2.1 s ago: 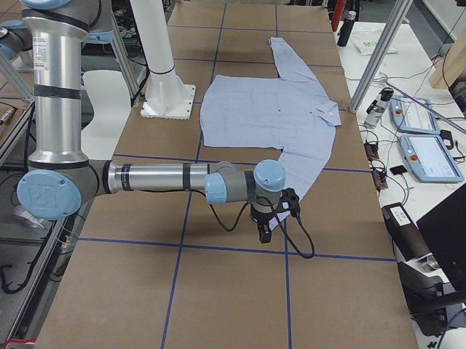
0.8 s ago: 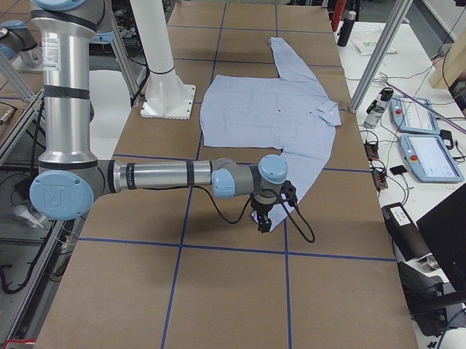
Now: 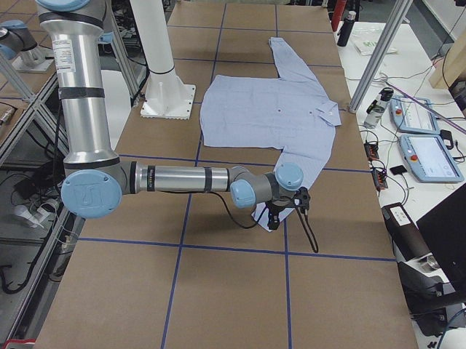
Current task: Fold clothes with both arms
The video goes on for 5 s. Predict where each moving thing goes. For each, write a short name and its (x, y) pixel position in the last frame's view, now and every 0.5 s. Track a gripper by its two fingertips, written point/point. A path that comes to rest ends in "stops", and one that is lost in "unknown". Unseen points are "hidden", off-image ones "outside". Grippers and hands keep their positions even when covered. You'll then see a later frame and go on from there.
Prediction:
light blue shirt: (275, 121) (275, 121) (275, 121) (275, 121) (275, 121) (275, 121) (275, 120) (274, 118) (273, 114) (272, 111) (271, 109)
robot's right gripper: (269, 203)/(270, 225) (266, 195)/(260, 214) (264, 198)/(255, 214) (262, 202)/(252, 217) (261, 203)/(252, 218) (259, 207)/(253, 217) (258, 208)/(257, 209) (268, 183)/(267, 184) (283, 143)/(283, 144) (288, 105)/(288, 106) (288, 88)/(288, 89)

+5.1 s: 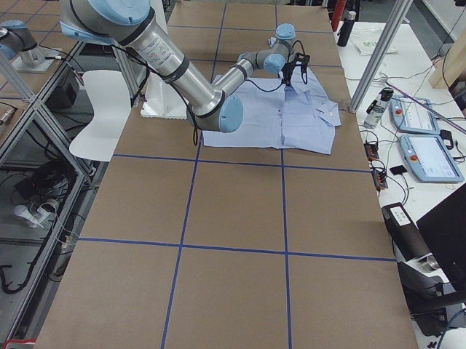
robot's left gripper: outside outside outside outside (270, 7)/(267, 10) (276, 21)/(276, 25) (272, 33)/(273, 36) (270, 37)/(272, 40) (271, 39)/(272, 41) (272, 40)/(273, 42) (280, 39)/(280, 39)
robot's right gripper: (288, 86)/(288, 87) (288, 80)/(288, 81) (287, 78)/(286, 81) (289, 66)/(284, 78) (287, 69)/(282, 83) (287, 76)/(281, 89) (288, 78)/(282, 92) stops

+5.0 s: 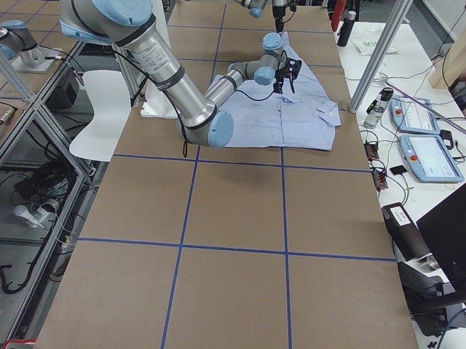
robot's left gripper: (279, 39)/(279, 39) (292, 41)/(292, 41) (291, 62)/(291, 62) (288, 85)/(288, 85) (281, 92)/(282, 92) (275, 91)/(280, 91) (263, 73)/(271, 70) (262, 60)/(267, 58) (264, 52)/(268, 49) (265, 49)/(269, 45) (265, 48)/(268, 44)
robot's right gripper: (287, 79)/(281, 94) (291, 90)/(285, 106) (295, 113)/(290, 130) (295, 126)/(290, 144) (295, 126)/(290, 144) (295, 126)/(290, 144) (284, 118)/(277, 134) (253, 117)/(244, 131) (225, 124)/(213, 136) (215, 133)/(203, 144) (214, 137)/(203, 147)

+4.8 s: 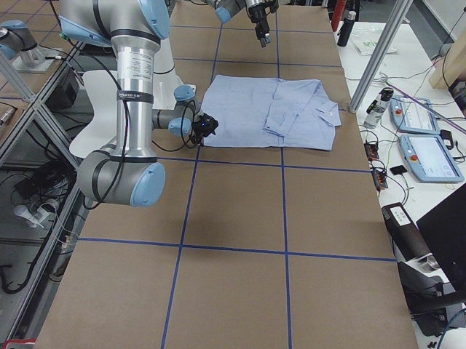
robot's left gripper: (265, 48)/(268, 44) (264, 47)/(268, 43) (264, 46)/(268, 42) (258, 49)/(262, 47) (236, 54)/(240, 55) (223, 66)/(226, 69) (221, 72)/(224, 76) (220, 73)/(223, 77) (218, 74)/(221, 79) stops
robot's right gripper: (214, 135)/(203, 146) (213, 140)/(205, 147) (209, 142)/(208, 143) (206, 138)/(206, 139) stops

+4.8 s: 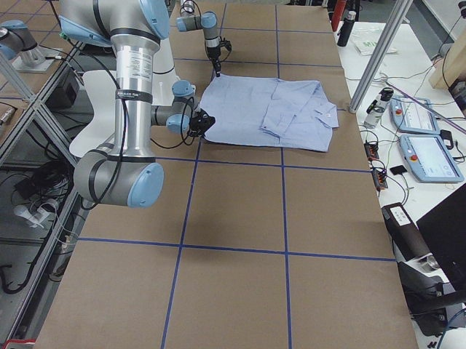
light blue shirt: (267, 112) (262, 110) (257, 109) (262, 108) (271, 108) (279, 108) (286, 108) (289, 109) stops
robot's left gripper: (218, 77)/(219, 78) (216, 74)/(216, 74) (206, 69)/(206, 69) (206, 62)/(206, 62) (232, 58)/(232, 58) (262, 58)/(262, 58) (281, 56)/(282, 57) (295, 64)/(295, 64) (301, 70)/(301, 70) (304, 72)/(305, 72) (306, 66)/(309, 67)
robot's right gripper: (204, 137)/(204, 137) (204, 137)/(204, 137) (203, 137)/(202, 137) (210, 129)/(210, 129) (240, 123)/(239, 123) (268, 122)/(268, 123) (293, 129)/(293, 130) (309, 132)/(309, 132) (312, 136)/(312, 136) (315, 137)/(314, 138) (319, 128)/(312, 136)

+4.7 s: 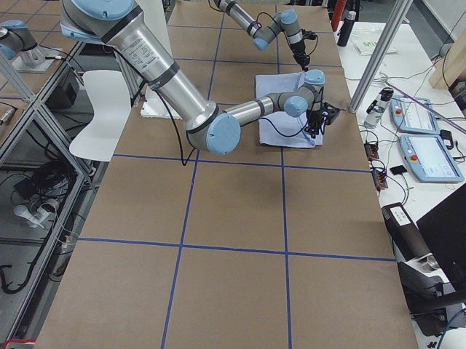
light blue shirt: (291, 111) (291, 111) (291, 111) (291, 111) (291, 111) (290, 111) (288, 111) (286, 111) (274, 113) (245, 119) (231, 122)
robot's left gripper: (305, 71)/(306, 72) (305, 62)/(308, 63) (303, 58)/(305, 59) (302, 58)/(305, 59) (301, 58)/(304, 59) (301, 58)/(304, 58) (301, 58)/(304, 58) (301, 58)/(304, 58) (301, 57)/(304, 58) (299, 56)/(302, 57) (295, 56)/(298, 56)
robot's right gripper: (316, 135)/(314, 138) (316, 127)/(308, 136) (290, 128)/(280, 139) (273, 127)/(262, 137) (267, 131)/(256, 140) (265, 137)/(255, 146) (262, 141)/(258, 145) (260, 140)/(260, 140) (235, 127)/(235, 127) (190, 121)/(190, 121) (171, 118)/(168, 120)

